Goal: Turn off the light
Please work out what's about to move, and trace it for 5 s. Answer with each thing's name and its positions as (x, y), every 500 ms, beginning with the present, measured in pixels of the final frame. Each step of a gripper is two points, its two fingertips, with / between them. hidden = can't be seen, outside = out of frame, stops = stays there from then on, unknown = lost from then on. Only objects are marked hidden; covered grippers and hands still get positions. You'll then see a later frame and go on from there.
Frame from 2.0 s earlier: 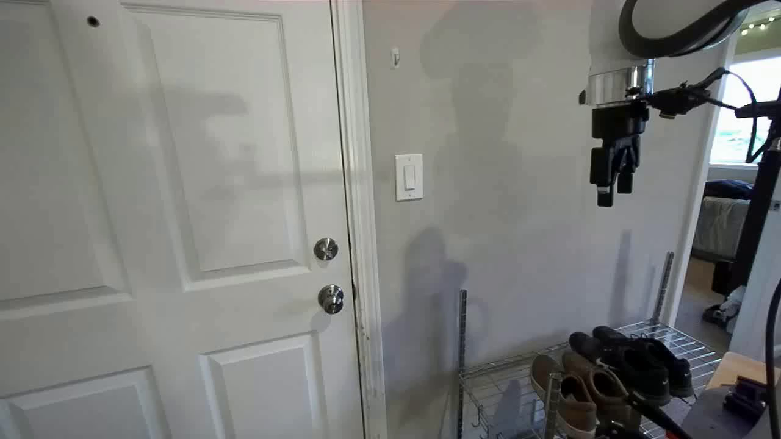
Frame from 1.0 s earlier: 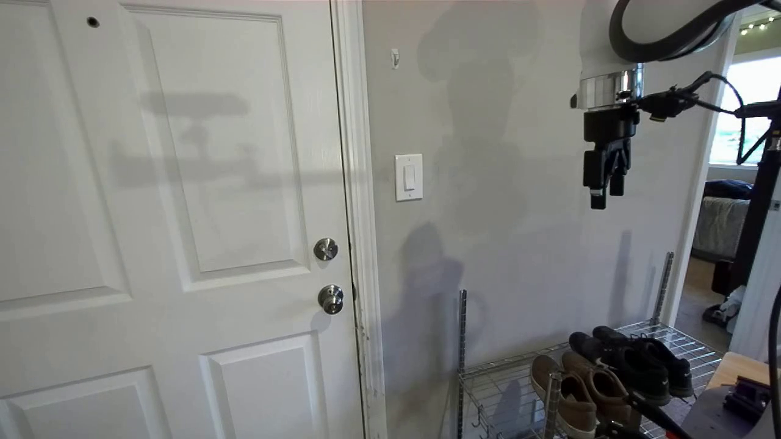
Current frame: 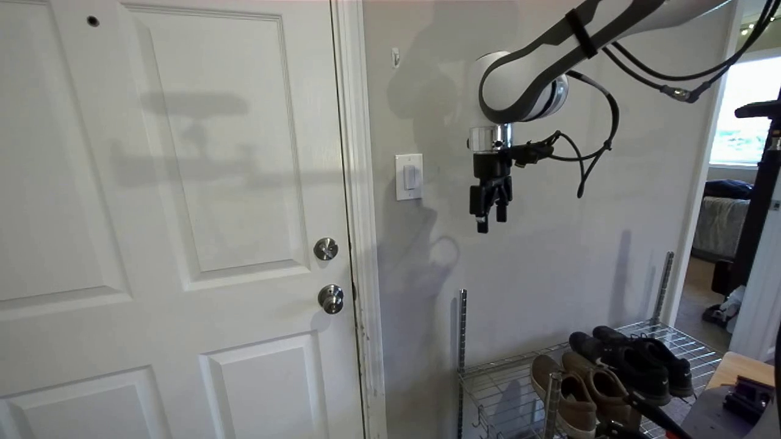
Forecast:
gripper: (502, 222)/(484, 232) (472, 219)/(454, 230) (451, 205)/(431, 215) (435, 199)/(415, 208) (431, 194)/(411, 205) (431, 195)/(411, 207) (411, 197)/(391, 209) (409, 176)/(388, 187) (403, 189)/(380, 196) (405, 182)/(379, 187) (408, 189)/(383, 194)

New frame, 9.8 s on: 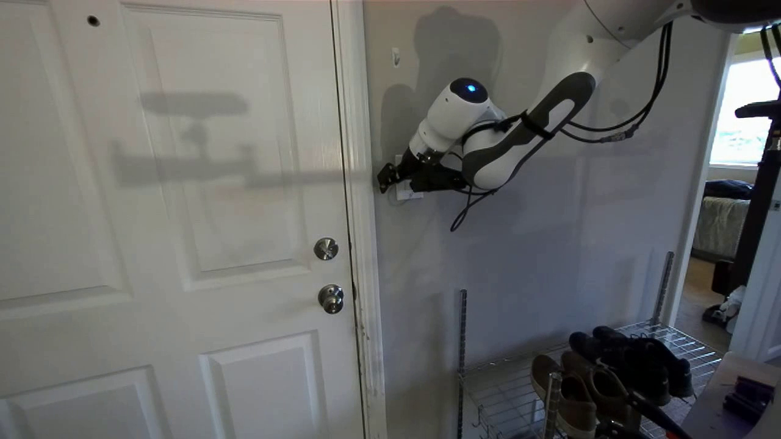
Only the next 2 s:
gripper: (411, 189)/(384, 191) (414, 187)/(386, 187) (441, 185)/(410, 182) (465, 201)/(432, 195) (477, 198)/(443, 192)

